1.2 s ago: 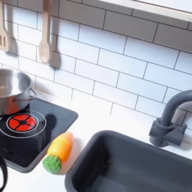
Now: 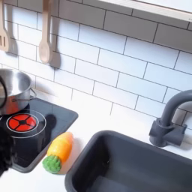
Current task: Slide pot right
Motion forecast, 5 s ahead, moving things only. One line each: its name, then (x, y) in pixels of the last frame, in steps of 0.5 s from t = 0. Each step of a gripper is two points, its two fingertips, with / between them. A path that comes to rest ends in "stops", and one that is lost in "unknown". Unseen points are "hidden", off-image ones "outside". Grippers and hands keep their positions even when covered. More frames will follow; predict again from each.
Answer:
gripper: outside outside outside outside/(1, 109) outside/(3, 99) outside/(7, 89) outside/(11, 83) outside/(13, 80) outside/(14, 79) outside/(15, 78) outside/(17, 81)

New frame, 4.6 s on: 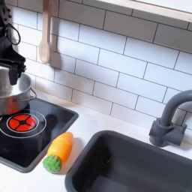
stainless steel pot: (2, 92) (2, 92) (2, 92) (3, 92) (4, 93) (5, 94) (10, 97) (15, 100) (21, 102) (28, 105) (34, 108)
gripper: outside/(15, 79) outside/(18, 81) outside/(20, 85) (3, 80)/(23, 87) (5, 83)/(25, 90) (5, 86)/(25, 93) (10, 95)/(29, 103) (18, 97)/(37, 104) (24, 98)/(44, 105) (35, 101)/(54, 109) (41, 104)/(60, 112)

